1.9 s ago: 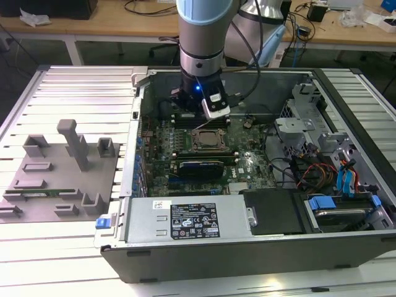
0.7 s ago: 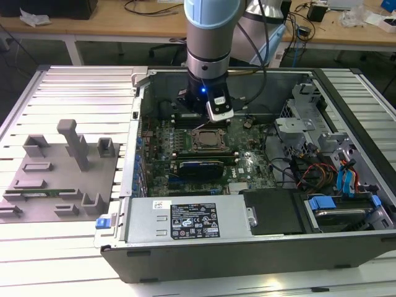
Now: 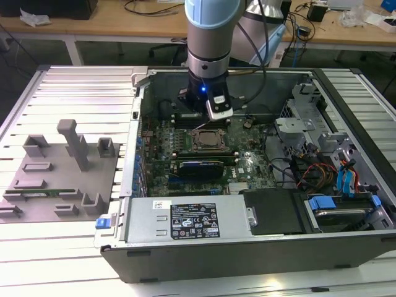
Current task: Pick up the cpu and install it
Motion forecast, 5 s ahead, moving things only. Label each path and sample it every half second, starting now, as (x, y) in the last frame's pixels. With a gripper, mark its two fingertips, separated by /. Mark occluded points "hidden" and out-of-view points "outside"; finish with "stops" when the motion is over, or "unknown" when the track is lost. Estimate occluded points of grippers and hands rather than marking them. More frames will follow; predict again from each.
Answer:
gripper: (205, 121)/(205, 121) (205, 122)/(205, 122) (206, 123)/(206, 123) (207, 123)/(207, 123) (207, 124)/(207, 124) (208, 126)/(208, 126) (209, 128)/(209, 128) (210, 129)/(209, 129) (210, 130)/(210, 130) (210, 129)/(210, 129) (211, 126)/(211, 126)

